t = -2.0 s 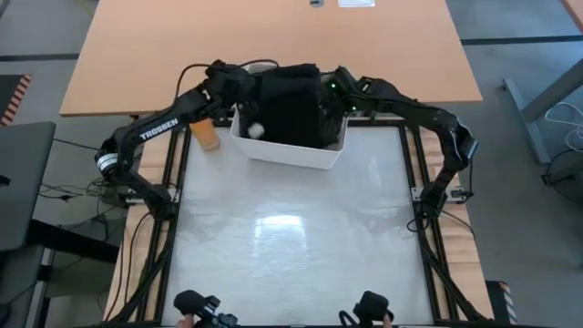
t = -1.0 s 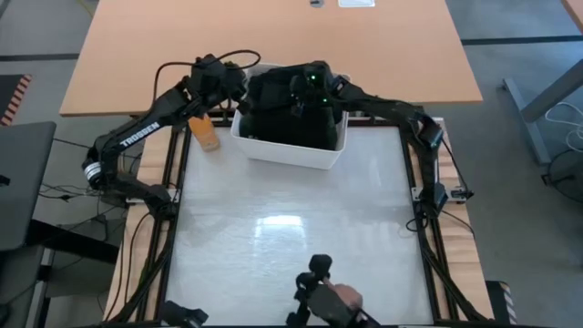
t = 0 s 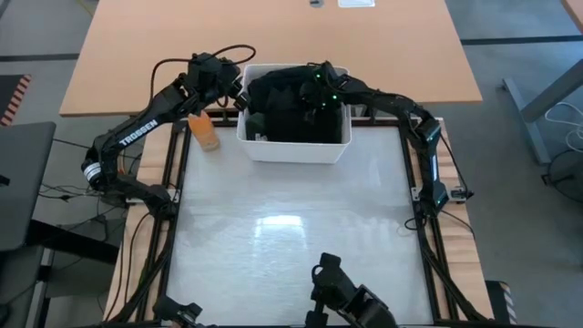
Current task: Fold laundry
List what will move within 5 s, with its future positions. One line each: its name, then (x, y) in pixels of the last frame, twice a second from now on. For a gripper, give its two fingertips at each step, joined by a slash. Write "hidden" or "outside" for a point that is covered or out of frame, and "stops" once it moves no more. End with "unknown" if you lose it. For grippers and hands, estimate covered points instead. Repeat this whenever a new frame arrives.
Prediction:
robot's left gripper: (236, 71)/(241, 76) (235, 75)/(240, 80) (236, 79)/(240, 84) (237, 80)/(242, 85) (238, 81)/(243, 86) (256, 111)/(258, 117) (260, 170)/(260, 170) (245, 177)/(245, 177) (236, 182)/(236, 182) (230, 186)/(230, 186) (229, 184)/(229, 184)
robot's right gripper: (302, 110)/(302, 110) (291, 88)/(291, 88) (287, 81)/(288, 80) (294, 93)/(294, 93) (301, 89)/(305, 83) (322, 119)/(323, 110) (327, 173)/(327, 171) (346, 185)/(346, 183) (354, 193)/(354, 192) (363, 199)/(363, 198) (367, 196)/(367, 195)

